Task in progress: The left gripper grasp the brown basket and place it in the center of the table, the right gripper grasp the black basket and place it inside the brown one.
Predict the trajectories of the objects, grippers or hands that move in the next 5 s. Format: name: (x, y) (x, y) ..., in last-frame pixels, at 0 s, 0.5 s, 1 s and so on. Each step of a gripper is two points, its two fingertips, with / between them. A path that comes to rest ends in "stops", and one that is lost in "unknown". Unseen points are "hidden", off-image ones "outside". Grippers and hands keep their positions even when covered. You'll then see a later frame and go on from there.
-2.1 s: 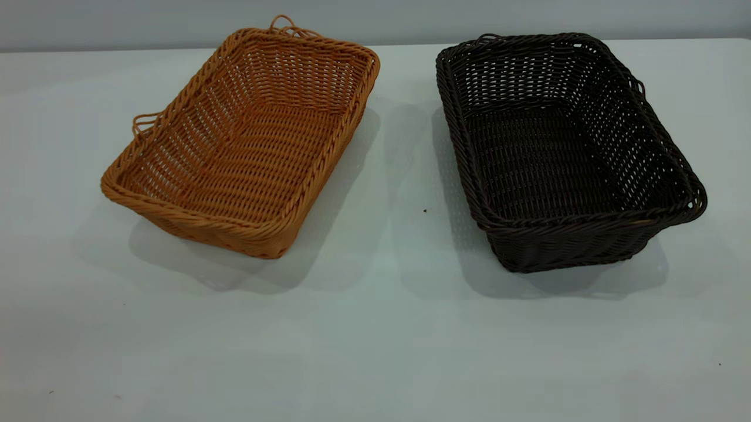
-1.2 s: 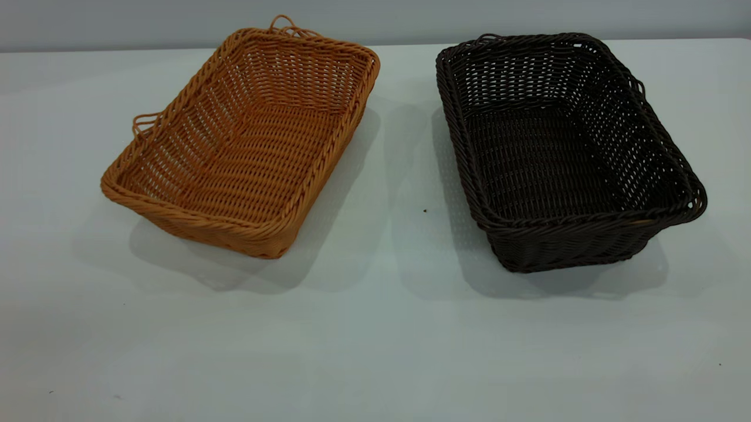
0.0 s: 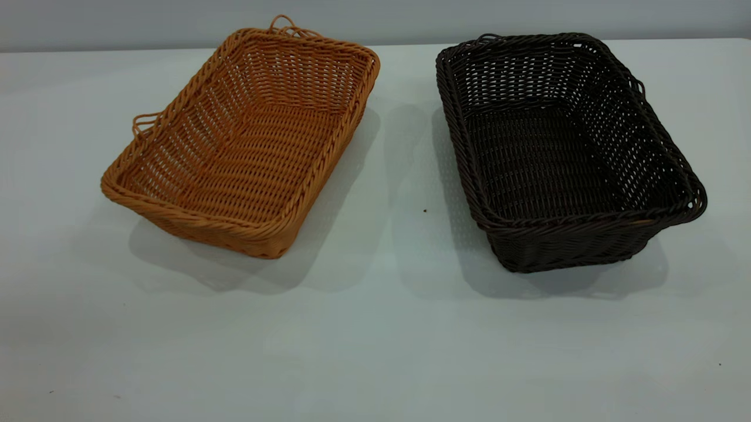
brown wicker basket: (245, 143) (245, 143) (245, 143) (245, 143) (245, 143) (245, 143) (245, 143) (245, 143) (245, 143) (254, 142) (289, 155)
black wicker basket: (566, 152) (566, 152) (566, 152) (566, 152) (566, 152) (566, 151) (567, 150) (567, 150) (567, 150) (549, 152) (542, 102)
robot's left gripper: outside outside outside outside/(22, 9) outside/(42, 26) outside/(42, 22) (46, 48)/(94, 43) (117, 74)/(157, 72) (177, 141)/(207, 143) (188, 142)/(193, 142) (197, 135)/(201, 137)
robot's right gripper: outside outside (740, 104)/outside (531, 222)/(590, 263) (495, 221)/(530, 272) (542, 220)/(568, 264) (577, 220)/(602, 263) (577, 220)/(602, 263) (579, 233)/(602, 270) (585, 248)/(589, 257) (608, 44)/(613, 52)

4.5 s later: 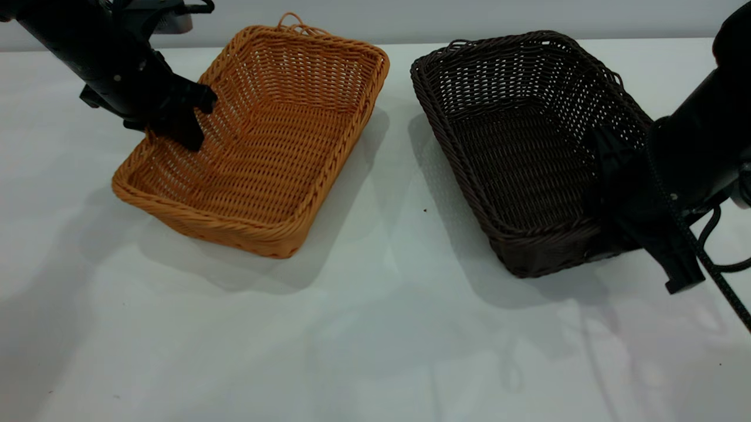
brown wicker basket: (255, 142) (290, 155) (326, 169) (355, 180) (360, 183) (365, 186) (367, 188) (367, 188) (366, 189) (371, 188) (377, 188)
black wicker basket: (548, 152) (542, 100) (535, 47) (530, 5) hidden hidden hidden hidden (365, 144) (371, 147) (379, 150)
robot's left gripper: (188, 141)/(193, 142) (200, 134)/(204, 136) (310, 115)/(311, 120) (340, 117)/(341, 125) (350, 98)/(352, 131) outside outside outside outside outside outside
robot's right gripper: (585, 247)/(590, 255) (606, 34)/(611, 43) outside outside outside outside (528, 42)/(535, 47) (475, 137)/(482, 139) (485, 151)/(493, 153) (487, 148)/(507, 153) (495, 100)/(542, 105)

